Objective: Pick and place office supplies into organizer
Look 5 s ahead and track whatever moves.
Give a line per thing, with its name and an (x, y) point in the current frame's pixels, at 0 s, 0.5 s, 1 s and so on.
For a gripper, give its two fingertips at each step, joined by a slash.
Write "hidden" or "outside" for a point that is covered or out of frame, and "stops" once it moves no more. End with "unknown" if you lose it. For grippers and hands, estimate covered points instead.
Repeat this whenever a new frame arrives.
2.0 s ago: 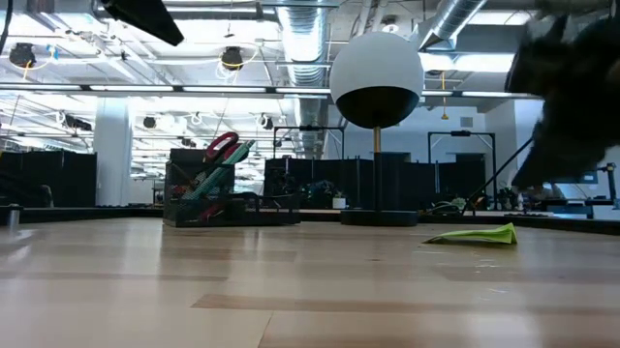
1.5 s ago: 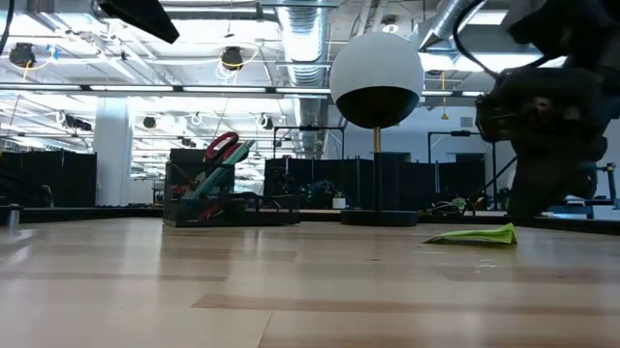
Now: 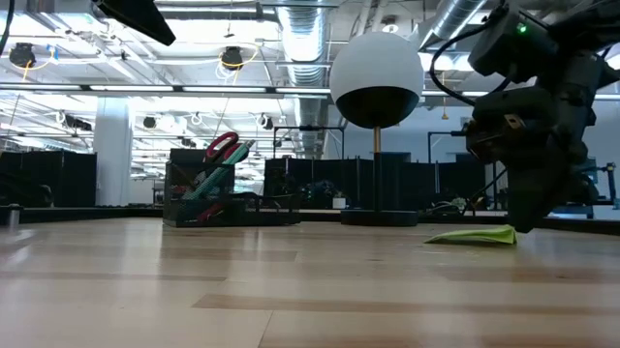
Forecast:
green sticky note pad: (477, 236) (474, 236) (455, 238) (449, 237) (373, 205) (346, 149) (286, 132) (260, 156) (266, 192) (272, 214) (272, 214)
robot's left gripper: (173, 44)/(174, 42) (173, 44)/(174, 42) (173, 44)/(174, 42) (173, 44)/(174, 42) (173, 44)/(175, 42) (173, 44)/(175, 41) (176, 39)/(179, 38) (173, 40)/(175, 39) (173, 40)/(175, 40) (173, 40)/(175, 40) (124, 48)/(119, 46)
robot's right gripper: (511, 227)/(515, 231) (502, 226)/(506, 231) (493, 246)/(498, 250) (476, 240)/(480, 243) (411, 192)/(411, 192) (369, 152)/(369, 152) (318, 109)/(318, 109) (263, 142)/(263, 142) (275, 163)/(275, 163) (268, 160)/(274, 165) outside

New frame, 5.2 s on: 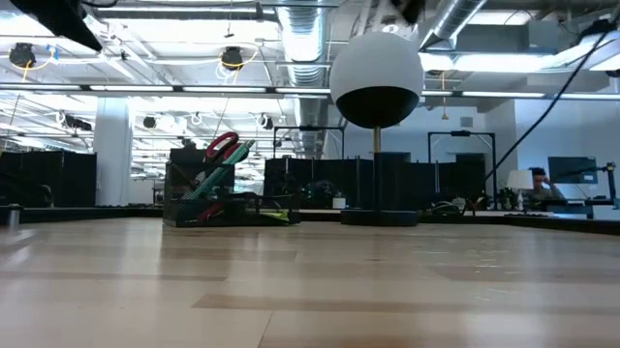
robot's left gripper: (101, 52)/(94, 46) outside outside outside outside (91, 30)/(47, 7) (92, 38)/(49, 16) stops
robot's right gripper: outside outside (477, 32)/(469, 42) (496, 41)/(489, 50) (500, 50)/(492, 58) stops

